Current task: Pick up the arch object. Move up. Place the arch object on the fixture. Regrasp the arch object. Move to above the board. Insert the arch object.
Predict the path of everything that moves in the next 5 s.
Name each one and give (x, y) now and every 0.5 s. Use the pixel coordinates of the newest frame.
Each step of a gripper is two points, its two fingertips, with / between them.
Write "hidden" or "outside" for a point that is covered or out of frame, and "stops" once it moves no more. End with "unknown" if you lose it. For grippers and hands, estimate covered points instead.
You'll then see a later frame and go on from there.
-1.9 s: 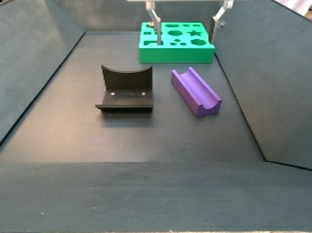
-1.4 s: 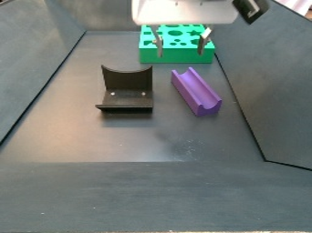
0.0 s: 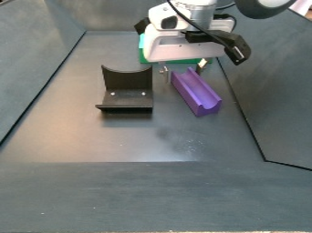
purple arch block: (196, 91) (194, 92) (192, 91) (191, 87) (193, 73) (195, 57) (199, 36) (187, 34) (160, 38) (139, 37) (127, 37)
gripper: (166, 81)/(194, 78) (175, 81)/(188, 79) (173, 79)/(186, 78) (173, 76)/(185, 75) (175, 60)/(188, 60) (175, 44)/(190, 44) (178, 22)/(193, 22) (170, 19)/(188, 20) (151, 22)/(169, 25) (133, 22)/(152, 26) (121, 17)/(139, 20)

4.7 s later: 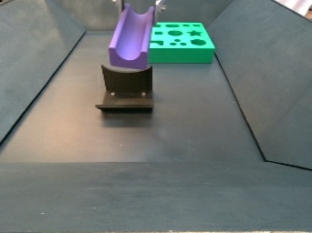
purple arch block: (133, 36) (124, 38) (129, 35) (131, 37) (131, 45) (130, 69) (128, 73) stops
gripper: (129, 19)/(147, 22) (117, 17)/(135, 19) (119, 15)/(136, 15) (120, 13)/(137, 12) (121, 22)/(138, 22) (121, 47)/(137, 47) (121, 53)/(137, 53) (111, 49)/(145, 49) (106, 24)/(144, 25) outside outside

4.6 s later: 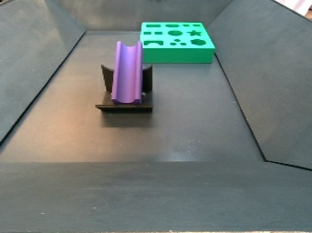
purple arch block: (128, 73) (128, 73) (128, 73) (128, 73) (128, 73) (128, 73) (128, 73) (128, 73) (128, 73) (128, 73) (124, 61)
gripper: outside outside outside outside outside outside outside outside (105, 28)/(144, 26) (108, 54)/(143, 52) (117, 49)/(133, 48)

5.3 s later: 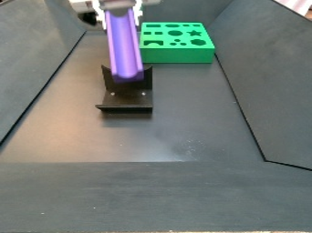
purple arch block: (124, 46) (120, 15) (145, 4) hidden hidden hidden (169, 1) (156, 8) (152, 15) (155, 17) (153, 20)
gripper: (114, 30)/(131, 28) outside outside outside outside outside outside outside outside outside (145, 5)/(158, 5)

